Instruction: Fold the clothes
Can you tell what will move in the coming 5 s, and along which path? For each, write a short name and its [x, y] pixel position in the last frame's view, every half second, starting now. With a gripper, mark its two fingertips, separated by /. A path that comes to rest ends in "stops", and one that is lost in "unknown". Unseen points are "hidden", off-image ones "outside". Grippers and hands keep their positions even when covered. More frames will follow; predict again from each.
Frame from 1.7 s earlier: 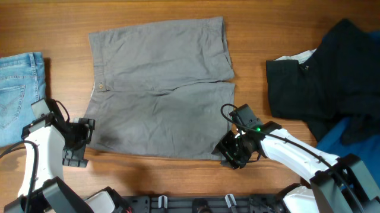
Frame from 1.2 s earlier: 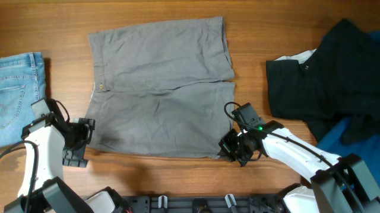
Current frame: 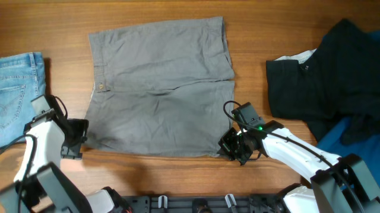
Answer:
gray shorts: [161, 90] [161, 90] [161, 89] [160, 85] [163, 85] [169, 78] [166, 77] [163, 74] [165, 76] stops
robot's left gripper: [80, 153]/[84, 132] [83, 145]/[84, 141] [89, 147]/[89, 147] [79, 138]/[79, 138] [79, 137]/[79, 137] [77, 112]/[78, 112] [78, 102]/[78, 102] [79, 87]/[79, 86] [74, 98]/[85, 74] [79, 111]/[91, 86] [96, 115]/[110, 92]
robot's right gripper: [218, 154]/[219, 154] [218, 154]/[218, 154] [219, 153]/[220, 154] [230, 134]/[231, 135] [246, 107]/[247, 108] [248, 58]/[249, 58] [221, 28]/[221, 28] [210, 19]/[211, 20] [197, 20]/[223, 21] [212, 40]/[236, 40] [215, 57]/[239, 57]

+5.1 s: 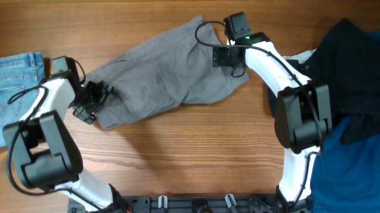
gray shorts: [166, 76] [172, 78] [170, 88] [175, 88] [175, 88] [175, 88] [175, 87] [177, 84] [181, 77] stops
robot's left gripper: [99, 116]/[113, 94] [106, 102]/[106, 102] [85, 90]/[98, 80] [83, 97]/[105, 81] [83, 99]/[106, 82] [83, 100]/[106, 83] [83, 100]/[106, 83] [83, 99]/[106, 83] [83, 99]/[106, 83] [84, 101]/[106, 85] [90, 97]/[111, 80]
robot's right gripper: [216, 60]/[239, 60] [232, 84]/[233, 84] [234, 106]/[236, 106] [225, 61]/[244, 64] [223, 53]/[242, 56] [224, 55]/[239, 57] [230, 62]/[230, 62] [232, 37]/[232, 38] [226, 17]/[226, 17] [219, 22]/[235, 25] [223, 54]/[241, 57]

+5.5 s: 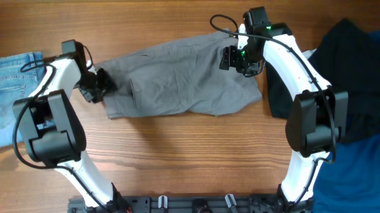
gray shorts: [183, 77] [184, 79] [171, 83] [169, 86] [176, 89] [194, 91] [195, 96] stops
robot's left gripper: [107, 98]/[117, 89] [111, 95]/[111, 95] [113, 57]/[113, 57] [126, 49]/[126, 49] [151, 55]/[151, 55] [197, 70]/[197, 70] [207, 86]/[224, 85] [165, 50]/[185, 44] [157, 49]/[177, 44] [148, 79]/[172, 73] [146, 78]/[170, 72]
robot's right gripper: [220, 67]/[237, 70] [221, 75]/[222, 75] [179, 104]/[179, 104] [147, 117]/[148, 117] [216, 76]/[217, 76] [226, 95]/[227, 95] [228, 101]/[228, 101] [257, 66]/[259, 67] [234, 76]/[243, 77] [227, 87]/[248, 90] [225, 94]/[236, 96]

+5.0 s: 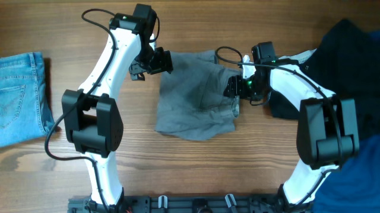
gray shorts: [197, 96] [197, 86] [196, 79] [195, 81] [195, 81] [195, 80] [196, 81] [199, 88] [203, 96] [207, 102] [209, 106]
robot's left gripper: [146, 78]/[170, 72] [142, 78]/[166, 72] [111, 78]/[133, 67] [104, 81]/[125, 67] [106, 82]/[126, 68] [110, 81]/[131, 68] [124, 58]/[148, 45] [148, 35]/[172, 26] [162, 50]/[185, 43] [165, 65]/[180, 61] [158, 85]/[176, 81]
robot's right gripper: [224, 94]/[239, 96] [221, 76]/[222, 76] [195, 59]/[196, 59] [185, 54]/[186, 54] [192, 56]/[207, 56] [217, 36]/[233, 37] [209, 73]/[215, 74] [218, 107]/[220, 108] [222, 111]/[224, 111] [226, 111]/[228, 111] [227, 111]/[229, 111]

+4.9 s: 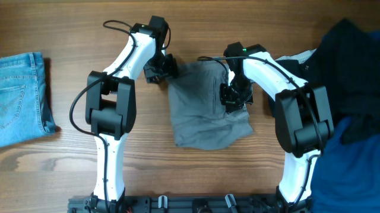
gray shorts: [208, 105] [212, 109] [227, 101] [229, 100] [231, 102] [232, 104] [232, 104] [233, 105] [207, 95] [114, 56] [92, 47]
robot's left gripper: [159, 83]/[176, 78] [153, 96]/[174, 91] [153, 104]/[176, 100] [162, 76]/[189, 72] [182, 65]/[208, 60] [186, 66]/[212, 61] [192, 81]/[216, 78] [221, 97]/[230, 98] [194, 88]/[194, 88] [72, 45]/[73, 45] [15, 49]/[16, 49]
robot's right gripper: [227, 111]/[229, 111] [231, 110]/[233, 110] [248, 90]/[249, 90] [260, 66]/[263, 66] [254, 103]/[258, 103] [258, 121]/[262, 122] [258, 121]/[262, 122] [259, 122]/[264, 123] [262, 124]/[267, 125] [265, 107]/[273, 109] [266, 109]/[274, 111]

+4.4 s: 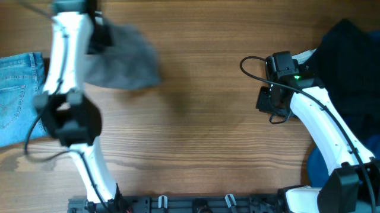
gray shorts: [119, 58] [96, 48] [74, 39] [54, 40] [43, 55] [33, 71] [25, 83] stops
robot's left gripper: [93, 50]/[93, 50] [18, 50]/[19, 49] [35, 24]/[36, 24] [26, 33]/[27, 33] outside/[1, 59] outside outside/[3, 51] [81, 43]/[106, 32] [129, 75]/[158, 75] [115, 95]/[145, 92] [100, 97]/[131, 92]
robot's right gripper: [265, 106]/[273, 108] [266, 109]/[274, 111] [266, 110]/[274, 112] [267, 114]/[275, 116] [267, 116]/[276, 118] [267, 116]/[276, 118] [262, 109]/[272, 112] [239, 88]/[254, 94] [234, 100]/[260, 105] [238, 118]/[266, 123] [254, 93]/[284, 97]

